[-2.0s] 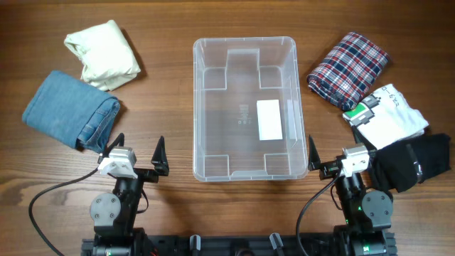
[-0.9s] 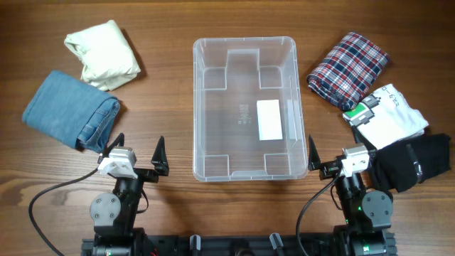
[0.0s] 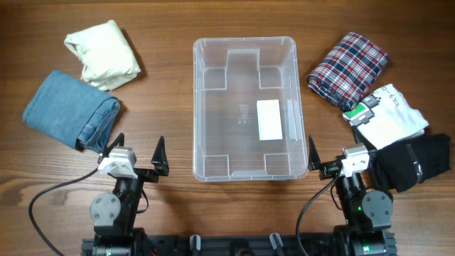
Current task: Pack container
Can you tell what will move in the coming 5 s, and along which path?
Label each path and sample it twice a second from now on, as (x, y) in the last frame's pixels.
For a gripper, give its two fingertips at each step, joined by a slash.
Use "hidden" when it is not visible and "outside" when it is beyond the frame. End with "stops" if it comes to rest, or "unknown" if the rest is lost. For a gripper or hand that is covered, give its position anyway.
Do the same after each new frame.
robot's left gripper: (124, 134)/(163, 137) (124, 134)/(163, 137) (124, 134)/(163, 137) (124, 134)/(163, 137) (124, 134)/(163, 137) (124, 134)/(163, 137) (124, 134)/(163, 137) (120, 129)/(159, 132) (104, 99)/(148, 96) (104, 94)/(147, 90) (103, 94)/(147, 90)
robot's right gripper: (309, 136)/(349, 127) (309, 136)/(349, 127) (309, 136)/(349, 127) (309, 136)/(349, 127) (309, 136)/(349, 127) (309, 136)/(349, 127) (309, 136)/(349, 126) (312, 131)/(351, 123) (330, 67)/(373, 67) (349, 66)/(377, 78) (350, 71)/(379, 81)

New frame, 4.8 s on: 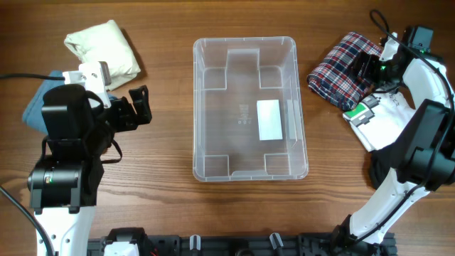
folded plaid cloth: (348, 70) (347, 70) (326, 53) (274, 76) (246, 83) (245, 78) (244, 85) (242, 93) stops
robot's right gripper: (350, 67)/(379, 78) (349, 71)/(362, 77) (367, 30)/(370, 30) (263, 80)/(264, 77) (253, 67)/(273, 34) (257, 44)/(257, 44) (233, 62)/(233, 61) (228, 79)/(237, 69) (384, 87)/(413, 114) (397, 149)/(407, 183) (400, 157)/(405, 187)

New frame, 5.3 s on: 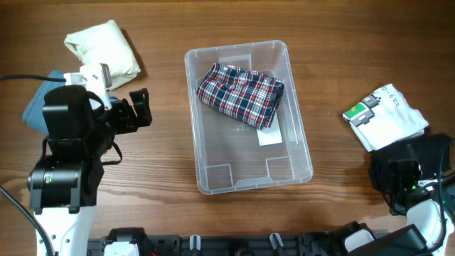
folded black garment: (409, 161) (409, 159) (348, 107) (274, 112) (248, 136) stops
white printed shirt: (385, 117) (385, 117) (379, 112) (378, 112) (377, 112) (376, 112) (369, 105) (319, 111) (246, 136) (253, 139) (260, 142)
robot's right gripper: (392, 160)/(394, 192) (403, 171)/(403, 172) (384, 109)/(385, 110) (263, 127)/(264, 125) (280, 83)/(319, 67) (368, 111)/(389, 137) (366, 118)/(369, 124) (344, 78)/(345, 78) (248, 145)/(248, 144) (278, 130)/(297, 123) (259, 123)/(259, 123)

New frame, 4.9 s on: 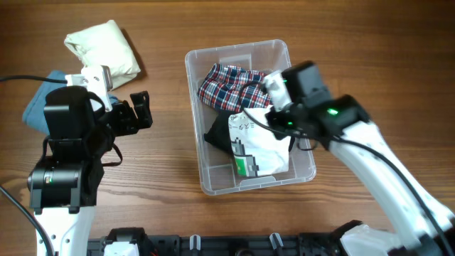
folded black garment: (249, 136) (248, 140) stops
white printed shirt: (259, 142) (260, 146) stops
folded cream cloth: (104, 55) (104, 55) (104, 55) (104, 55) (105, 55) (142, 44) (214, 53) (258, 83) (248, 89) (244, 92) (241, 92)
robot's left gripper: (105, 100)/(148, 96) (105, 100)/(148, 96) (101, 89)/(142, 82) (54, 54)/(81, 32) (83, 67)/(105, 49) (109, 42)/(111, 41) (207, 60)/(210, 59) (240, 90)/(243, 88) (233, 104)/(254, 75) (235, 65)/(235, 65) (226, 89)/(226, 89)
robot's right gripper: (268, 118)/(269, 118) (258, 136)/(258, 136) (259, 111)/(294, 94) (268, 109)/(305, 95) (269, 110)/(306, 97) (310, 85)/(351, 89) (341, 88)/(382, 99) stops

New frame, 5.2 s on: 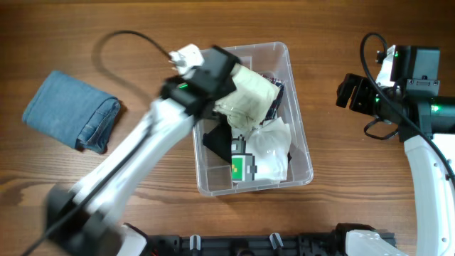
folded blue jeans: (72, 111) (72, 111) (75, 107) (105, 98) (165, 90) (217, 102) (247, 134) (240, 136) stops
robot's left gripper: (186, 91)/(219, 76) (60, 140)/(71, 101) (47, 160)/(54, 126) (85, 112)/(85, 111) (118, 83)/(119, 82) (234, 120)/(235, 120) (217, 142)/(243, 144) (158, 104)/(202, 105) (148, 102)/(192, 100) (105, 95)/(147, 81) (110, 146)/(150, 135)
robot's right gripper: (339, 89)/(379, 99) (339, 89)/(379, 99) (338, 90)/(379, 98) (338, 90)/(379, 98) (338, 90)/(379, 98) (338, 91)/(379, 100) (334, 93)/(371, 99) (248, 114)/(248, 113) (232, 135)/(232, 135) (297, 66)/(337, 61) (337, 132)/(381, 136)

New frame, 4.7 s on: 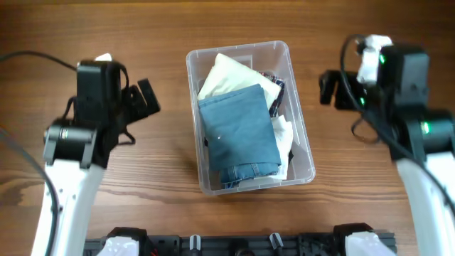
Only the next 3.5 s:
robot's left gripper: (109, 106)/(150, 94) (108, 148)/(147, 138) (108, 149)/(148, 138) (109, 149)/(148, 138) (109, 149)/(148, 138) (104, 146)/(143, 138) (120, 136)/(157, 134) (120, 136)/(157, 134)
robot's right gripper: (321, 82)/(363, 83) (339, 136)/(384, 141) (340, 130)/(386, 131) (310, 135)/(348, 128) stops

